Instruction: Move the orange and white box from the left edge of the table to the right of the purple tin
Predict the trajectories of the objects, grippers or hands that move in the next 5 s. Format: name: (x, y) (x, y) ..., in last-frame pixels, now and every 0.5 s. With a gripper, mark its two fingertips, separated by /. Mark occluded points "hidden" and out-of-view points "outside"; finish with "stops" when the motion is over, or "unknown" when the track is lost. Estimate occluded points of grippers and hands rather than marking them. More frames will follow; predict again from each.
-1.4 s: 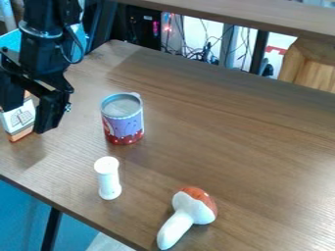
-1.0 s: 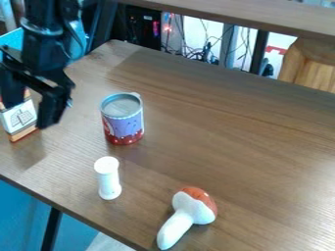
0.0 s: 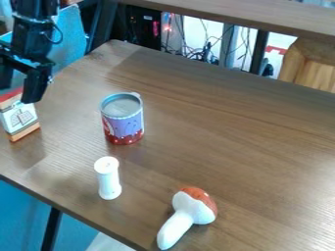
orange and white box: (17, 116) (17, 116) (17, 116) (17, 110) (69, 78) (152, 75) (182, 99) (190, 130) (194, 135) stops
black robot gripper: (2, 87)/(31, 101) (0, 91)/(27, 103) (2, 93)/(22, 104) (0, 92)/(15, 99) (51, 62)/(68, 69) (138, 55)/(155, 66) (171, 78)/(188, 90) (181, 112)/(197, 122) (185, 118)/(200, 129) (166, 103)/(199, 116) (116, 99)/(151, 116)

